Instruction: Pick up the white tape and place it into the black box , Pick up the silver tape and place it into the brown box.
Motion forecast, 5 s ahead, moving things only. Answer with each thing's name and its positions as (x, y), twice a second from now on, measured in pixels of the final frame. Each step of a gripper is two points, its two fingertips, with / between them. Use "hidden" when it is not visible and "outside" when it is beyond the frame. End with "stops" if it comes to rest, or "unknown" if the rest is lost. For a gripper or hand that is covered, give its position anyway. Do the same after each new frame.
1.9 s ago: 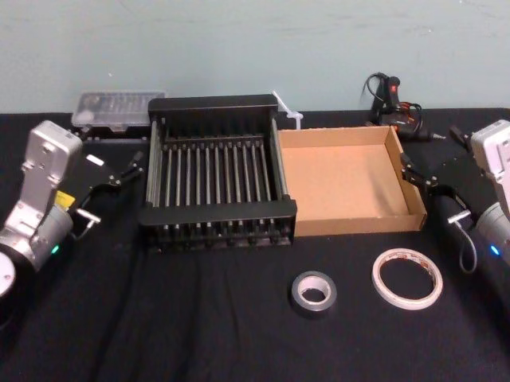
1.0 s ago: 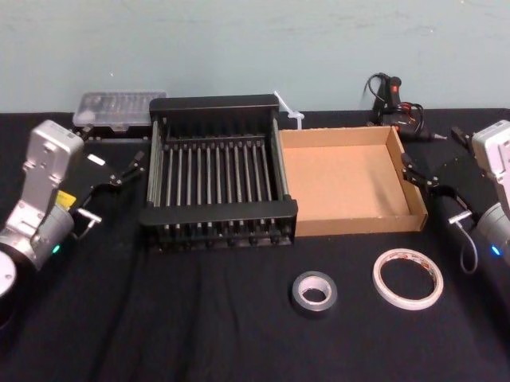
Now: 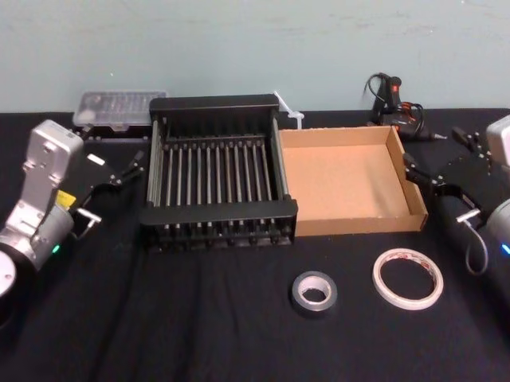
robot's right gripper: (409, 156)/(455, 134) (433, 177)/(481, 154) (436, 227)/(481, 201) (424, 253)/(466, 229) (416, 262)/(455, 238) (412, 268)/(451, 245) (410, 271)/(448, 248) (411, 270)/(449, 247) (410, 270)/(449, 247) (415, 266)/(442, 250) (426, 261)/(435, 256)

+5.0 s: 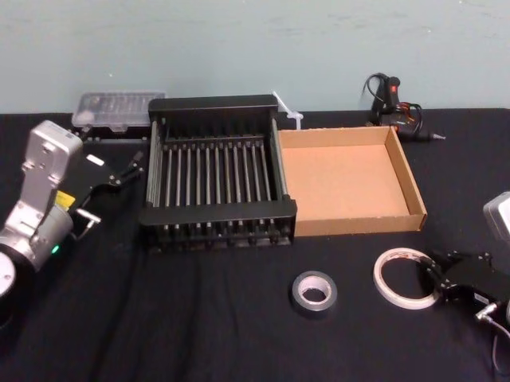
white tape roll: (408, 279) (410, 279) (411, 265) (413, 241) (408, 217) (377, 190) (343, 167) (307, 156) (277, 153) (250, 150) (245, 156)
robot's right gripper: (426, 261)/(435, 256) (429, 260)/(434, 258) (428, 254)/(433, 251) (435, 226)/(439, 223) (431, 199)/(436, 196) (402, 170)/(406, 168) (360, 145)/(364, 142) (322, 133)/(326, 129) (295, 129)/(298, 126) (269, 126)/(272, 123) (267, 125)/(270, 121)

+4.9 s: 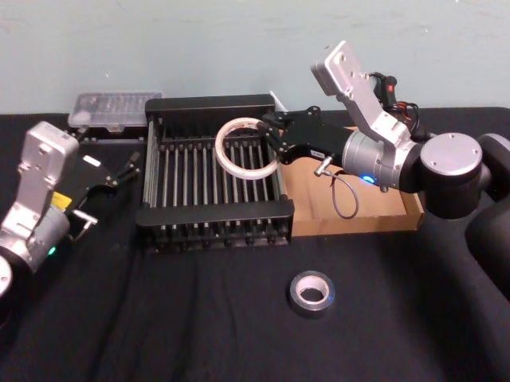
white tape roll: (248, 148) (234, 188) (241, 190) (244, 191) stops
robot's right gripper: (267, 125)/(270, 121) (264, 127)/(272, 119) (255, 135)/(279, 111) (252, 139)/(283, 108) (263, 136)/(295, 105) (298, 155)/(332, 124) (333, 209)/(366, 175) (328, 254)/(358, 218) (323, 274)/(352, 239) (319, 281)/(347, 248) (316, 286)/(343, 252)

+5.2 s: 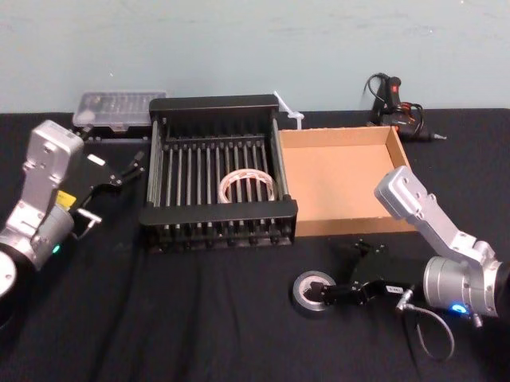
silver tape roll: (314, 294) (314, 294) (313, 294) (312, 294) (313, 291) (316, 286) (321, 268) (327, 246) (334, 223) (346, 190) (353, 171)
robot's right gripper: (315, 285)/(342, 252) (311, 282)/(339, 250) (310, 285)/(337, 253) (310, 285)/(338, 253) (314, 280)/(334, 257) (321, 272)/(329, 264) (323, 271)/(328, 265) (324, 260)/(329, 254) (347, 204)/(353, 199) (358, 173)/(364, 169) (361, 160)/(368, 157)

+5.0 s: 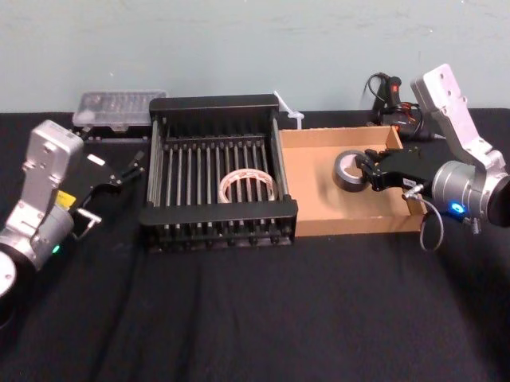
silver tape roll: (353, 171) (353, 171) (350, 184) (347, 193) stops
robot's right gripper: (361, 160)/(368, 157) (362, 160)/(369, 156) (354, 163)/(372, 153) (346, 168)/(380, 150) (349, 163)/(386, 144) (381, 152)/(427, 130) (395, 169)/(445, 147) stops

